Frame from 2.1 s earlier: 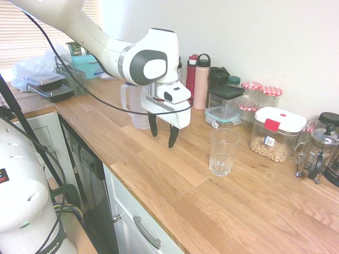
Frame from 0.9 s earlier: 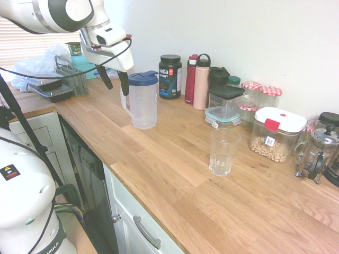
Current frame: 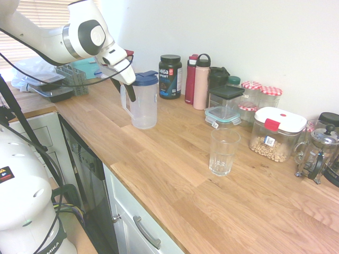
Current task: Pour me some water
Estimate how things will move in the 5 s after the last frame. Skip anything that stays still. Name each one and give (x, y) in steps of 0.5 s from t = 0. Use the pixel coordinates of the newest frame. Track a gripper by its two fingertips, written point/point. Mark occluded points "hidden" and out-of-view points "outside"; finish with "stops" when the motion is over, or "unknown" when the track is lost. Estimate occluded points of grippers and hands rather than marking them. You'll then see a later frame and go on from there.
clear pitcher with blue lid: (142, 99) (144, 99) (144, 99) (142, 92) (141, 79) (154, 99) (192, 141) (233, 159) (260, 149) (277, 140) (268, 142)
gripper: (134, 100)/(123, 94) (134, 100)/(128, 96) (131, 98)/(130, 97) (128, 89)/(127, 89) (127, 74)/(126, 73) (143, 96)/(141, 95) (185, 140)/(182, 139) (244, 142)/(240, 142) (260, 129)/(256, 130) (277, 109)/(274, 109) (263, 114)/(260, 114)

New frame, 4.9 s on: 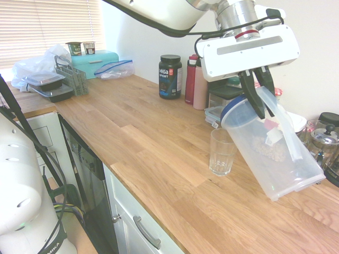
clear pitcher with blue lid: (271, 143) (260, 142) (258, 146) (262, 145) (272, 142) (285, 139) (298, 135) (244, 132) (191, 129) (159, 100) (152, 89)
gripper: (267, 114)/(264, 115) (256, 113)/(253, 114) (253, 118)/(250, 119) (257, 123)/(254, 124) (280, 114)/(276, 114) (295, 108)/(291, 108) (277, 123)/(274, 122) (229, 146)/(227, 144) (172, 125)/(170, 123) (138, 95)/(137, 94) (135, 83)/(134, 82)

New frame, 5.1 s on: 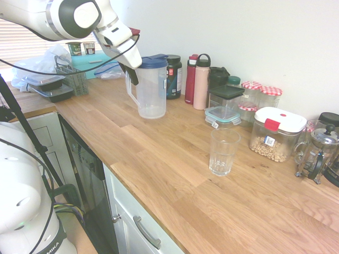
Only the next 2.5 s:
clear pitcher with blue lid: (150, 86) (149, 92) (151, 96) stops
gripper: (135, 83)/(134, 82) (134, 87)/(133, 86) (137, 92)/(136, 92) (137, 94)/(136, 93) (137, 95)/(133, 93) (125, 96)/(115, 92)

